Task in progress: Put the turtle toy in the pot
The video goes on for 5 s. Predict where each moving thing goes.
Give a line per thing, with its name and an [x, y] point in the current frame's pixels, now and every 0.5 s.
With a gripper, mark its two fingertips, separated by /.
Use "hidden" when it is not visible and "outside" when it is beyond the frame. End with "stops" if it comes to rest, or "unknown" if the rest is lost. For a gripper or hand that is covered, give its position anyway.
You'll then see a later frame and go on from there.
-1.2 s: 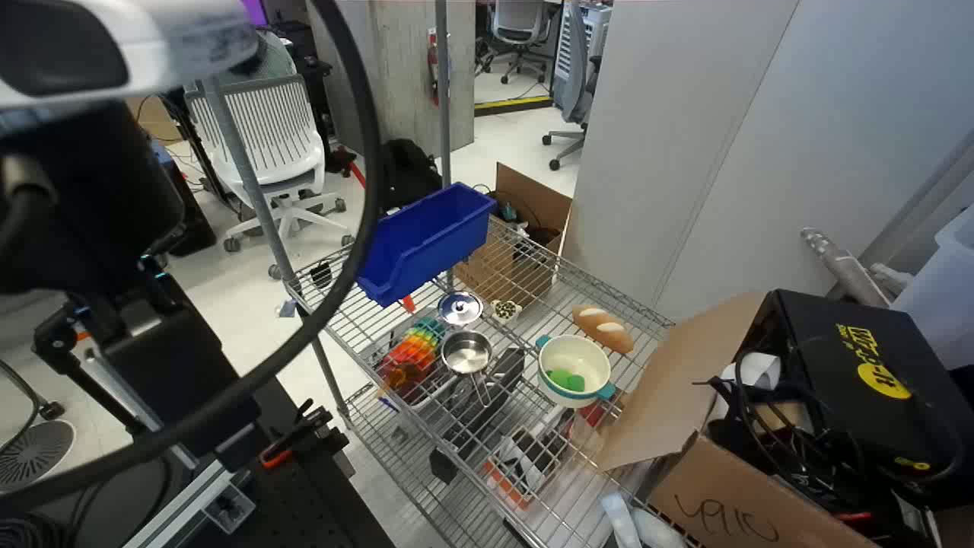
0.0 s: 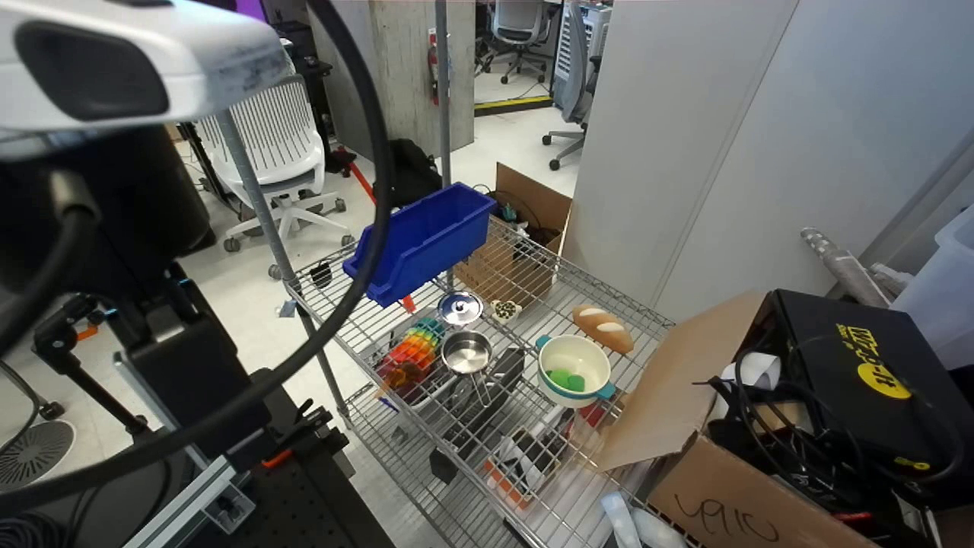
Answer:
small spotted turtle toy: [505, 309] [505, 309] [505, 309] [505, 309] [505, 309] [505, 309] [505, 309] [523, 294] [541, 280] [574, 311] [571, 366]
gripper: [260, 457]/[209, 376] [334, 408]/[284, 341] [429, 306]/[392, 257] [484, 300]/[456, 264] [506, 307]/[484, 277] [510, 320]/[491, 293] [514, 321]/[501, 303] [515, 310]/[511, 305] [536, 275]/[534, 272] [581, 316]/[579, 313] [577, 378]/[575, 374]

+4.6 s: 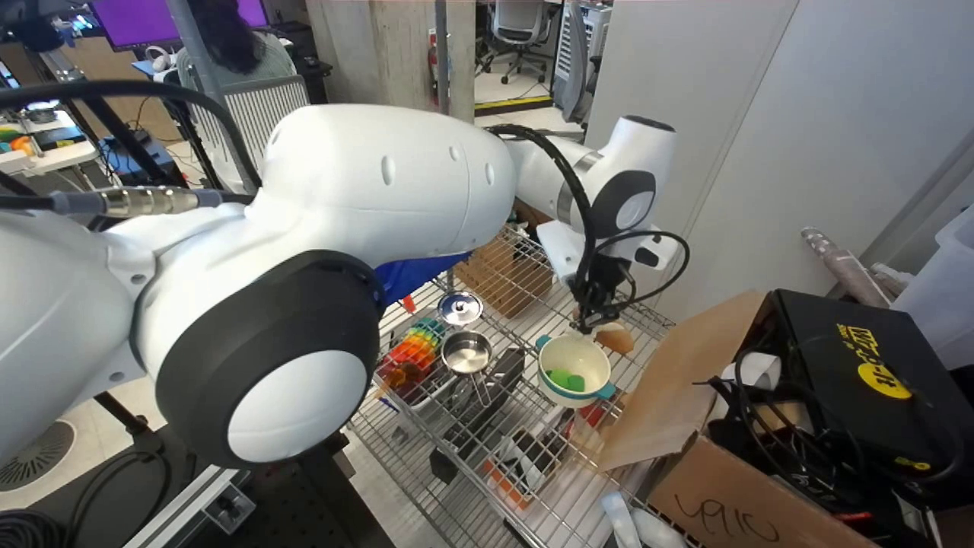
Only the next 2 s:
small spotted turtle toy: [583, 323] [569, 373] [569, 378] stops
gripper: [585, 332]/[583, 328] [574, 383]/[572, 379] [577, 390]/[570, 375] [576, 381]/[558, 347] [553, 339]/[531, 303]

